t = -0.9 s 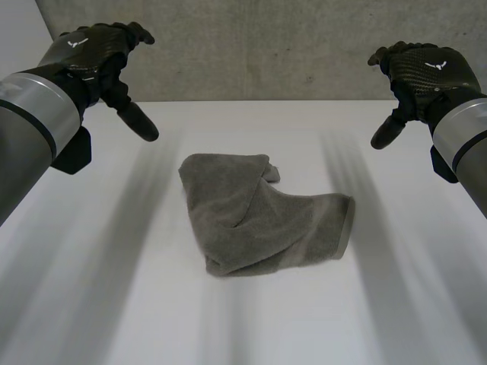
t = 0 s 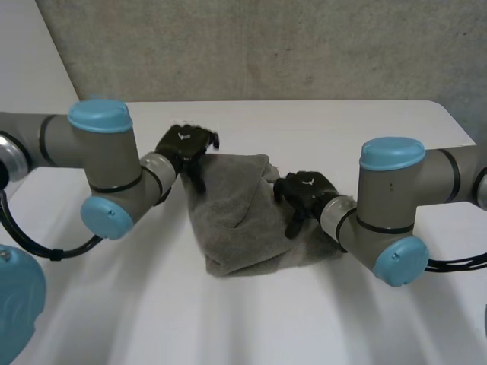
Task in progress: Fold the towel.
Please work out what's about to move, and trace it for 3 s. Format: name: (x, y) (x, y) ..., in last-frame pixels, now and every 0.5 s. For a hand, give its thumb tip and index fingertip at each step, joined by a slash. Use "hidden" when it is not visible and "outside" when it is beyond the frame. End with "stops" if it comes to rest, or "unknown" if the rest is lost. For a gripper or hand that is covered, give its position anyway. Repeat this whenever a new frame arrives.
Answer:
gray towel: (259, 215) (244, 256) (234, 278) (230, 242) (216, 108) (232, 170) (245, 221)
left robot hand: (201, 190)/(216, 146) (191, 286)/(225, 213) (178, 301)/(220, 218) (172, 219)/(189, 178) (137, 63)/(147, 31) (153, 180)/(173, 141) (165, 274)/(194, 230)
right robot hand: (291, 235)/(278, 199) (312, 253)/(291, 225) (333, 256)/(289, 216) (309, 201)/(271, 164) (333, 48)/(323, 24) (351, 144)/(328, 105) (365, 221)/(331, 170)

